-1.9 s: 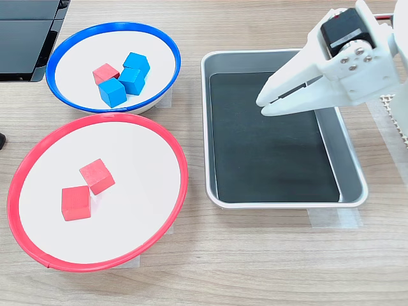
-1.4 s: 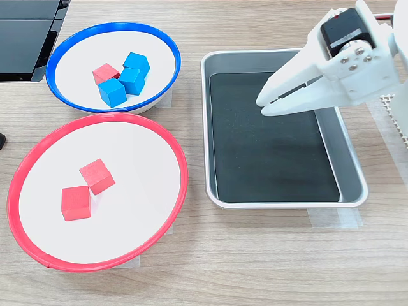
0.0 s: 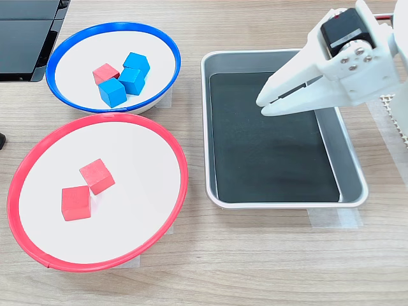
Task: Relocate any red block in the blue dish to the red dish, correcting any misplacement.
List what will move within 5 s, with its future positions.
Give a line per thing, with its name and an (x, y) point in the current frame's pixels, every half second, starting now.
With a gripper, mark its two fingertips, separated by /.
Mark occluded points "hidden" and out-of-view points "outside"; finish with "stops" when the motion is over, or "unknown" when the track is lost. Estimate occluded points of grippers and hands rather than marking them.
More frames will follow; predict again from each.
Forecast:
red block: (106, 75) (106, 75) (106, 75) (106, 75) (106, 75) (106, 75) (106, 75) (111, 73) (113, 72) (101, 64) (101, 104)
blue block: (136, 66) (136, 66) (136, 66) (136, 66) (136, 66) (136, 66) (136, 66) (143, 69) (146, 72) stops
gripper: (266, 105)/(266, 105) (264, 101)/(264, 100) (221, 12)/(221, 12) (151, 7)/(149, 8) (117, 36)/(102, 40) (110, 58)/(93, 65) (112, 68)/(97, 75) (118, 78)/(107, 84) (119, 77)/(117, 78) (91, 47)/(91, 47) (103, 105)/(102, 105)

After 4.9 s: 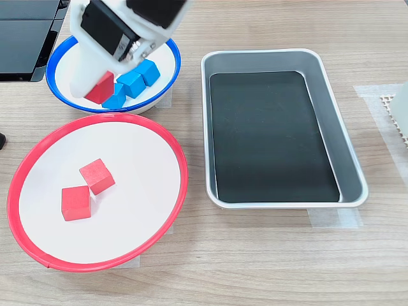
red block: (98, 87) (111, 170) (113, 184) (115, 198) (115, 202) stops
gripper: (94, 79)/(93, 79) (111, 164)/(111, 164) (133, 191)/(133, 191) (121, 198)/(117, 203) (116, 191)/(104, 203) (100, 106)/(95, 108) (215, 72)/(215, 72) (250, 98)/(250, 98) (256, 101)/(256, 101) (267, 109)/(266, 108) (267, 109)/(267, 109)

